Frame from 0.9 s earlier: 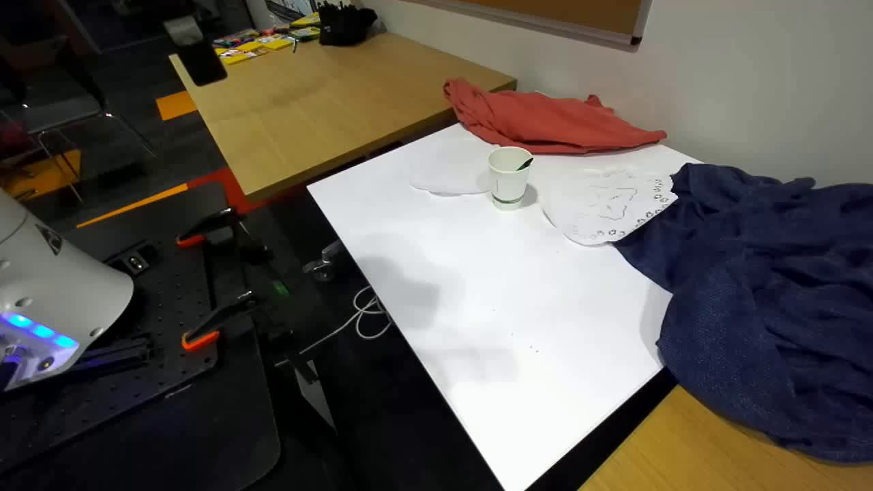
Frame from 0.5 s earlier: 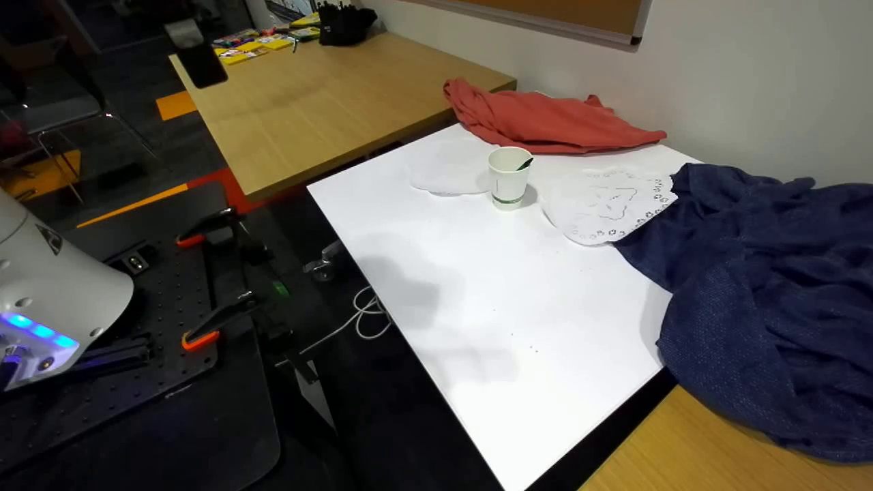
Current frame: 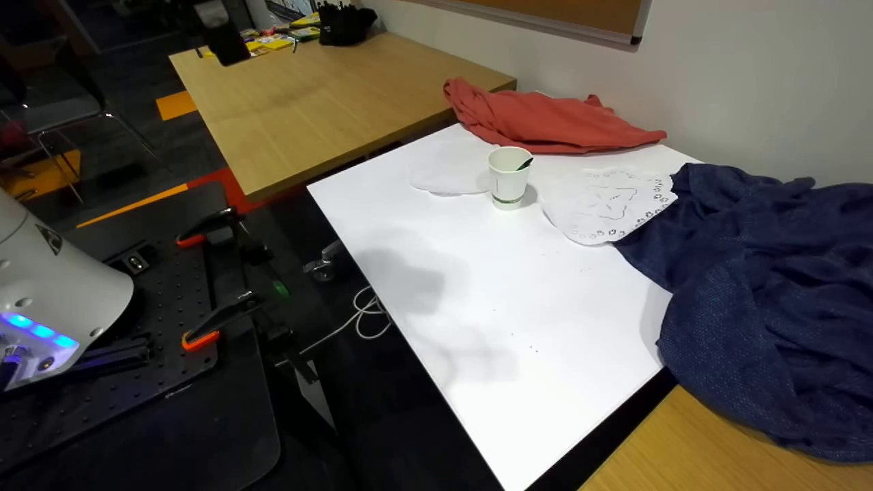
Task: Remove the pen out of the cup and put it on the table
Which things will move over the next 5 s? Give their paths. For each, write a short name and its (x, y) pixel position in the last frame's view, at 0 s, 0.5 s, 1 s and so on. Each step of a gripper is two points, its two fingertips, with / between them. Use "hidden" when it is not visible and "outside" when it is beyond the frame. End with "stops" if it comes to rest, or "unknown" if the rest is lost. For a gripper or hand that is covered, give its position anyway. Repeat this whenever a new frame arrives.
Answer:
gripper: (244, 60)/(228, 50) (302, 38)/(281, 29) (352, 36)/(338, 24) (409, 38)/(400, 20) (436, 61)/(434, 38) (452, 92)/(456, 69) (483, 119)/(487, 94) (497, 138)/(501, 113) (505, 145)/(508, 128) (509, 157)/(512, 144) (513, 162)/(515, 154)

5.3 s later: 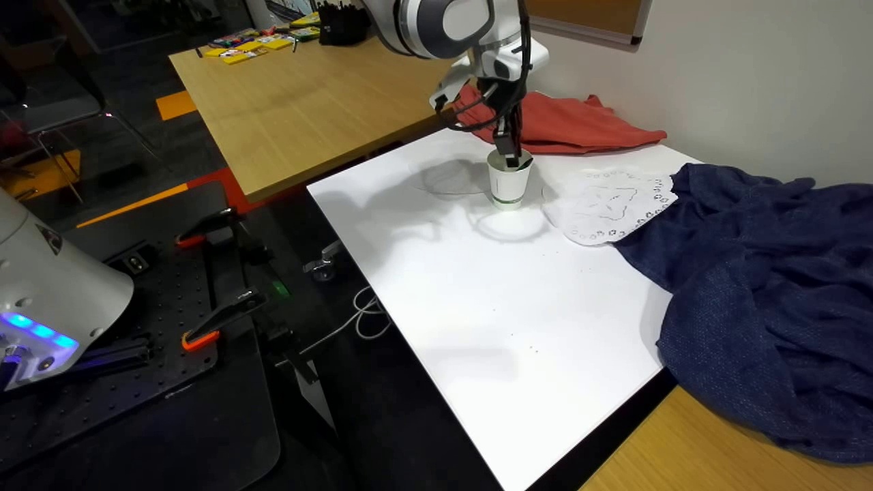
green pen: (514, 179) (514, 179) (514, 178) (513, 178) (514, 155) (515, 122) (512, 124) (504, 161) (487, 205) (488, 232) (488, 259)
gripper: (514, 165)/(517, 155) (516, 171)/(518, 162) (518, 178)/(521, 168) (521, 172)/(522, 168) (524, 147)/(524, 143) (525, 108)/(526, 105) (524, 112)/(525, 109) (517, 155)/(518, 151) (496, 203)/(496, 200) (490, 226)/(491, 221) (500, 223)/(502, 200)

